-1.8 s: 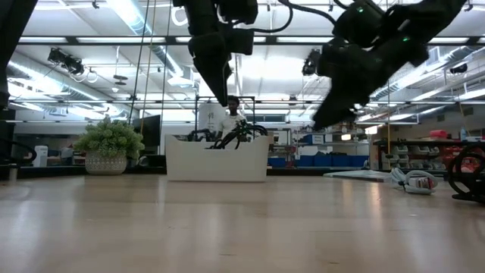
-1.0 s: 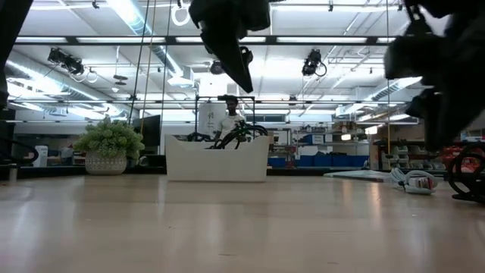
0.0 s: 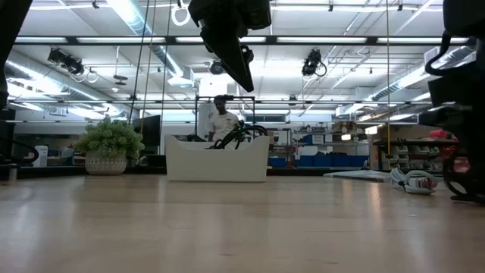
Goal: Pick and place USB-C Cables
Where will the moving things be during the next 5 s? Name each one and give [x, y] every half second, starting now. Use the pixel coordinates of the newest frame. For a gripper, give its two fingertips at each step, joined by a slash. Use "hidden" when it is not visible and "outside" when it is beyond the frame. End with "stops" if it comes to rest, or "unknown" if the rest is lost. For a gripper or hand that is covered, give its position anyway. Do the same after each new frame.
black cable bundle with red strap: [468, 174] [451, 174] [374, 121] [337, 100] [324, 80] [318, 82] [308, 98] [292, 86] [294, 88] [264, 106] [251, 109]
robot's left gripper: [252, 91]/[245, 78] [252, 91]/[245, 78] [272, 74]/[259, 61] [283, 73]/[273, 69] [269, 83]/[259, 80] [296, 66]/[290, 57] [307, 74]/[297, 75] [306, 73]/[292, 90] [296, 82]/[291, 87] [269, 105]/[264, 108] [254, 111]/[252, 112]
robot's right gripper: outside outside [406, 129]/[405, 129] [353, 109]/[353, 109] [353, 79]/[352, 79] [332, 97]/[332, 98] [324, 103]/[324, 103] [306, 82]/[306, 84] [307, 75]/[307, 78] [310, 60]/[310, 76] [316, 58]/[317, 70]

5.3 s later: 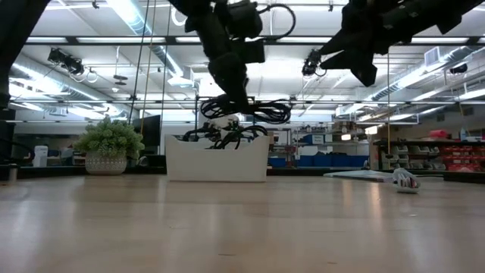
black cable bundle with red strap: [246, 109] [227, 128] [227, 139] [228, 144] stops
coiled white cable: [406, 180] [406, 180] [406, 180] [406, 180] [406, 180] [406, 180] [406, 180] [406, 180] [400, 177] [309, 121] [308, 107]
robot's left gripper: [251, 113]/[250, 112] [232, 129]/[232, 129] [233, 154]/[234, 155] [229, 142]/[229, 149] [241, 126]/[237, 127] [237, 124]/[230, 127] [235, 124]/[227, 127] [234, 124]/[226, 128] [234, 125]/[225, 126] [244, 121]/[237, 120] [272, 104]/[267, 102]
robot's right gripper: [321, 50]/[322, 62] [323, 44]/[323, 56] [323, 45]/[323, 56] [326, 50]/[326, 61] [366, 104]/[365, 111] [422, 163]/[407, 163] [419, 170]/[392, 165] [425, 187]/[397, 181] [409, 183]/[408, 183] [315, 127]/[314, 127] [284, 70]/[284, 71]

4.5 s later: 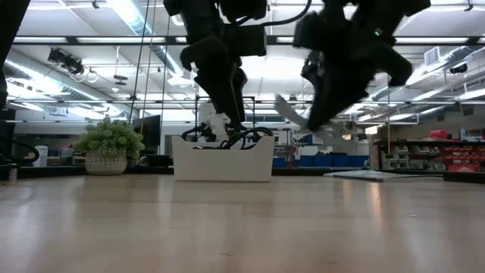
coiled white cable: [309, 121] [308, 107] [306, 94] [305, 80] [306, 80] [264, 76] [226, 102] [229, 117] [227, 132] [223, 145] hidden
robot's left gripper: [244, 121]/[237, 120] [272, 104]/[267, 102] [298, 83]/[295, 78] [306, 75]/[305, 69] [306, 73]/[305, 71] [267, 71]/[266, 70] [227, 97]/[227, 98] [247, 103]/[249, 103] [237, 130]/[239, 131] [223, 122]/[225, 126] [228, 105]/[230, 107]
robot's right gripper: [315, 127]/[314, 127] [284, 70]/[284, 71] [300, 85]/[300, 85] [299, 82]/[299, 83] [300, 81]/[299, 84] [319, 70]/[317, 79] outside/[348, 1] [364, 3]/[359, 16] [366, 3]/[361, 17] [364, 7]/[359, 20] outside/[364, 11]

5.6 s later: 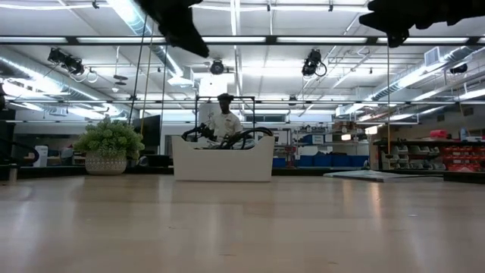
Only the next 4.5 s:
robot's left gripper: [210, 55]/[211, 52] [181, 65]/[181, 61] [154, 64]/[154, 58] [143, 81]/[142, 76] [144, 76]/[143, 71] stops
robot's right gripper: [370, 3]/[363, 15] outside/[373, 3] outside/[381, 9] [391, 13]/[380, 26] [382, 25]/[375, 37] stops

